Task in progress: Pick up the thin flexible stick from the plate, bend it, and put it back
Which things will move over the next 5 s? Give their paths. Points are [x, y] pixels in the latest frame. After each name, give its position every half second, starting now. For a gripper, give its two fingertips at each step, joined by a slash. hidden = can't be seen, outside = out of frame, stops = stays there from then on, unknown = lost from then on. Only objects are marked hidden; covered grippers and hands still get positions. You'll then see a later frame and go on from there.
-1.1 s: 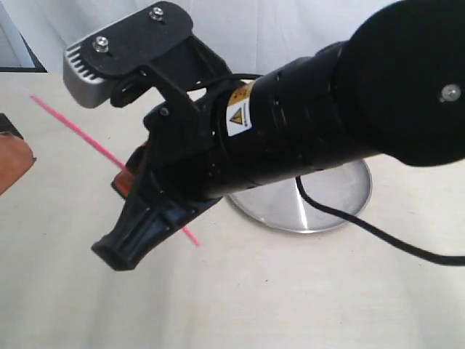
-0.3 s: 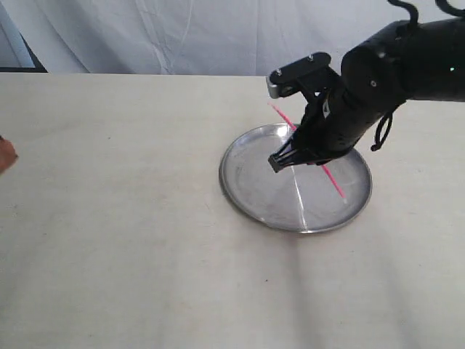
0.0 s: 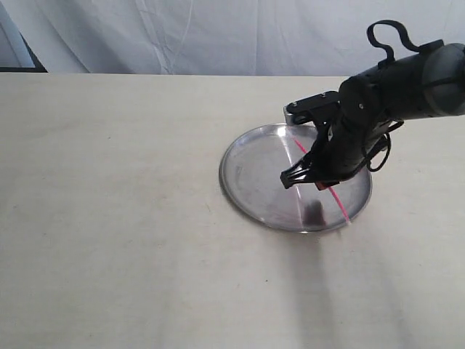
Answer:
thin pink flexible stick: [322, 178] [310, 166] [310, 164] [318, 169] stops
robot's right gripper: [317, 186]/[319, 185] [300, 167]/[302, 166] [296, 170]/[305, 167] [302, 135]/[304, 134] [343, 26]/[344, 26] outside [457, 76]/[457, 76] [443, 106]/[443, 106] outside outside outside

